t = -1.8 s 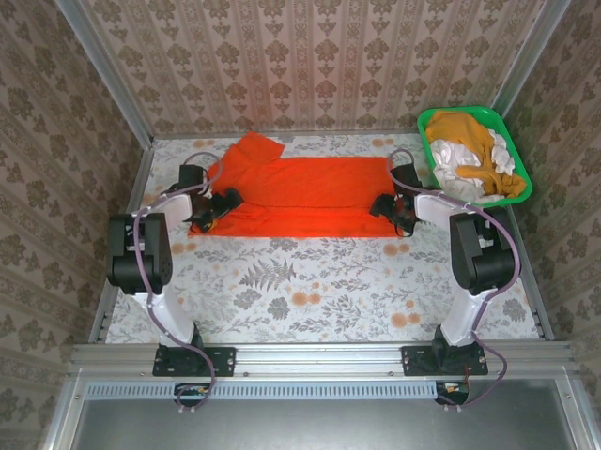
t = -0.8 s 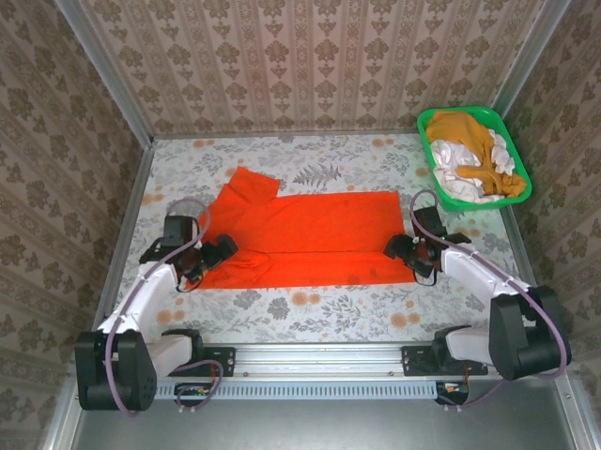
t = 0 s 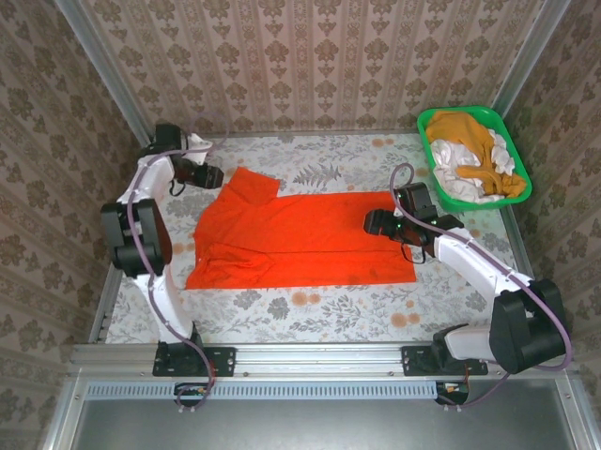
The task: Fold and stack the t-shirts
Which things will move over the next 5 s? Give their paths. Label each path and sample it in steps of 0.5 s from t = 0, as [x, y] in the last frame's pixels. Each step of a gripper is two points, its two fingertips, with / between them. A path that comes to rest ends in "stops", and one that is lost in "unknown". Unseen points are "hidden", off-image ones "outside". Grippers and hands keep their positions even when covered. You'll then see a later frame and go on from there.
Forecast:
orange-red t-shirt: [300, 238] [300, 238] [300, 237] [300, 236] [300, 235] [300, 235] [300, 235] [300, 235] [300, 240] [300, 247] [300, 252]
robot's left gripper: [209, 177]/[221, 180] [222, 189]/[229, 191] [229, 195]/[230, 195] [225, 181]/[226, 181] [223, 177]/[223, 177] [222, 178]/[222, 178] [223, 178]/[223, 178] [220, 185]/[220, 185] [221, 193]/[221, 193] [214, 205]/[214, 206] [213, 230]/[213, 230]
robot's right gripper: [369, 223]/[393, 229] [371, 222]/[395, 228] [372, 222]/[396, 228] [374, 195]/[397, 203] [388, 190]/[404, 197] [390, 189]/[400, 193] [394, 193]/[395, 193] [400, 191]/[400, 191] [404, 201]/[404, 201] [410, 216]/[410, 216] [410, 230]/[410, 230]

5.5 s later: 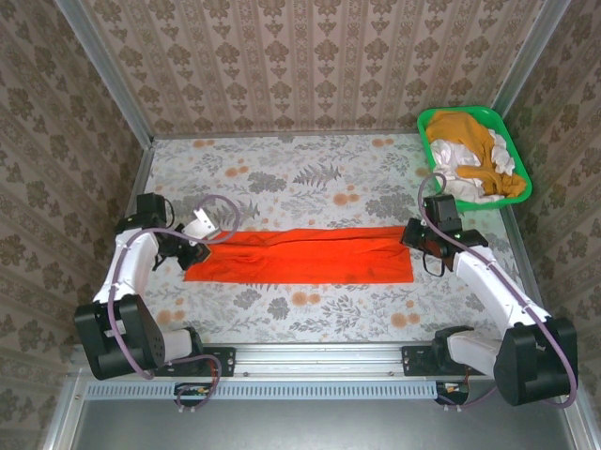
robot's left gripper: [209, 252]/[209, 252] [204, 258]/[204, 258] [197, 241]/[217, 261] [213, 231]/[238, 224] [195, 262]/[216, 244] [204, 264]/[212, 256] [206, 251]/[206, 251] [196, 256]/[212, 246] [201, 252]/[231, 238] [217, 257]/[244, 241] [242, 193]/[267, 183]
robot's right gripper: [410, 233]/[410, 233] [411, 256]/[412, 256] [397, 249]/[420, 258] [335, 245]/[352, 245] [289, 253]/[302, 251] [289, 253]/[302, 251] [290, 252]/[302, 250] [292, 258]/[301, 257] [291, 280]/[301, 277] [314, 254]/[325, 254] [315, 266]/[327, 266]

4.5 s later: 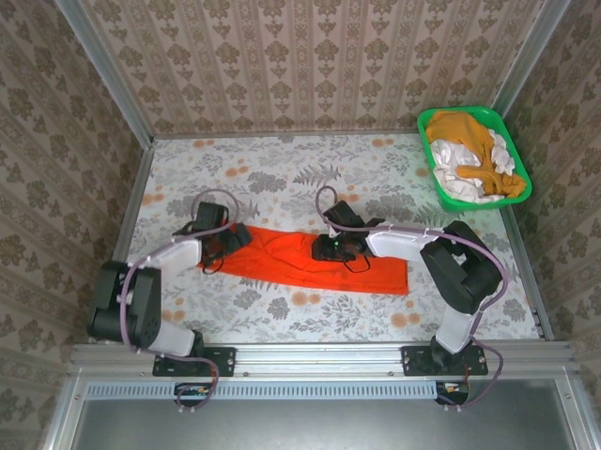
orange-red t-shirt: [306, 261] [309, 255] [290, 240] [282, 234] [283, 234] [283, 234] [283, 234] [284, 235] [288, 231] [289, 217] [290, 207]
robot's left gripper: [217, 254]/[244, 239] [243, 191]/[269, 181] [260, 164]/[284, 157] [280, 160]/[303, 154] [267, 148]/[292, 148] [229, 186]/[253, 201] [206, 220]/[231, 240] [205, 222]/[230, 242] [220, 226]/[240, 251] [216, 234]/[237, 260] [215, 235]/[236, 260]
robot's right gripper: [315, 254]/[326, 255] [314, 266]/[326, 266] [288, 266]/[299, 264] [270, 266]/[282, 264] [279, 261]/[299, 245] [276, 312]/[280, 284] [273, 323]/[273, 304] [276, 316]/[276, 315] [291, 311]/[291, 311] [292, 252]/[292, 251] [291, 222]/[291, 221]

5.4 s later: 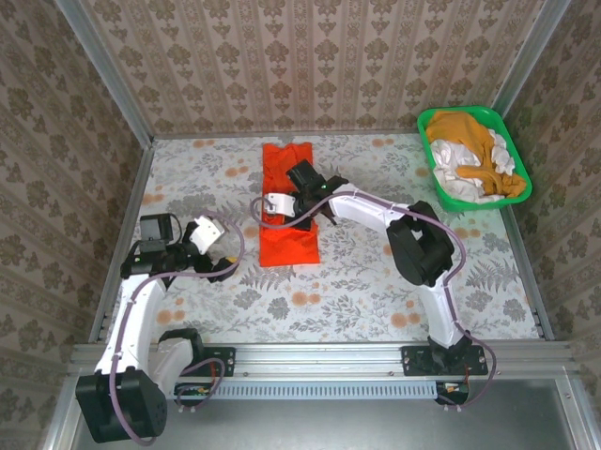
orange-red t-shirt: [288, 205] [288, 205] [288, 204] [288, 203] [288, 203] [289, 205] [296, 218] [304, 229] [307, 233] [311, 234] [314, 234]
robot's left gripper: [216, 234]/[237, 259] [216, 233]/[237, 259] [217, 233]/[237, 259] [218, 232]/[238, 258] [218, 232]/[239, 258] [219, 233]/[239, 259] [223, 229]/[245, 253] [241, 226]/[265, 220] [273, 211]/[277, 209] [285, 216]/[286, 216] [287, 219]/[287, 219]
robot's right gripper: [286, 219]/[286, 219] [284, 211]/[284, 211] [285, 220]/[286, 202] [286, 229]/[290, 202] [286, 265]/[283, 247] [287, 254]/[287, 251] [300, 268]/[300, 268] [311, 276]/[311, 275] [317, 277]/[317, 276] [320, 274]/[320, 274] [317, 243]/[317, 243]

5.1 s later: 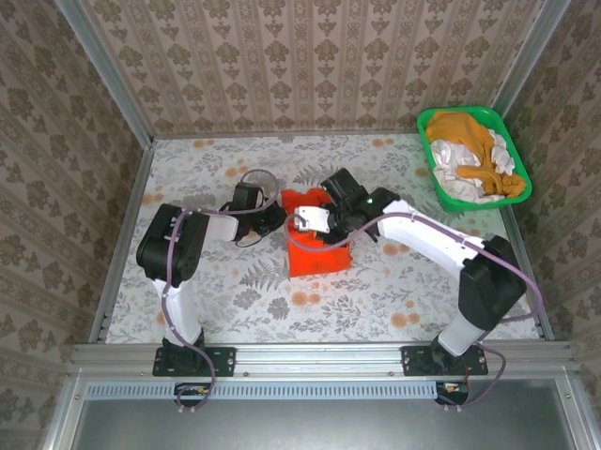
orange-red t-shirt: [315, 234] [313, 230] [313, 225] [313, 222] [311, 218] [309, 215] [309, 215] [308, 217] [305, 221] stops
robot's left gripper: [287, 219]/[287, 219] [287, 219]/[287, 219] [287, 220]/[287, 220] [287, 220]/[287, 220] [287, 220]/[287, 220] [287, 221]/[287, 220] [274, 226]/[279, 222] [252, 239]/[270, 225] [255, 235]/[277, 222] [270, 238]/[284, 231] [279, 246]/[290, 241]
robot's right gripper: [316, 233]/[316, 233] [308, 203]/[308, 202] [308, 197]/[308, 197] [303, 192]/[303, 192] [298, 185]/[298, 185] [296, 189]/[298, 181] [298, 181]/[316, 164] [320, 188]/[331, 187] [320, 220]/[329, 222] [313, 211]/[336, 207] [326, 205]/[346, 203]

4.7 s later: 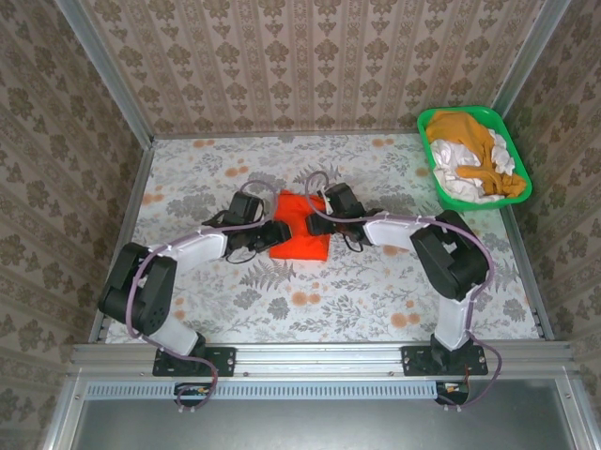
orange-red t-shirt: [301, 226] [304, 223] [305, 220] [301, 220] [271, 218] [241, 216] [213, 213] [194, 211] [176, 208] [171, 208] [165, 203]
robot's left gripper: [276, 241]/[288, 236] [281, 245]/[292, 240] [275, 240]/[295, 234] [298, 200]/[327, 202] [318, 229]/[327, 232] [268, 224]/[275, 226] [206, 222]/[213, 223] [171, 222]/[178, 221] [179, 212]/[188, 209] [178, 196]/[203, 198] [189, 194]/[196, 195]
robot's right gripper: [312, 220]/[334, 214] [329, 195]/[349, 194] [339, 195]/[359, 197] [364, 219]/[392, 215] [371, 235]/[399, 229] [321, 248]/[345, 227] [270, 231]/[291, 204] [269, 233]/[290, 207] [272, 234]/[295, 209] stops

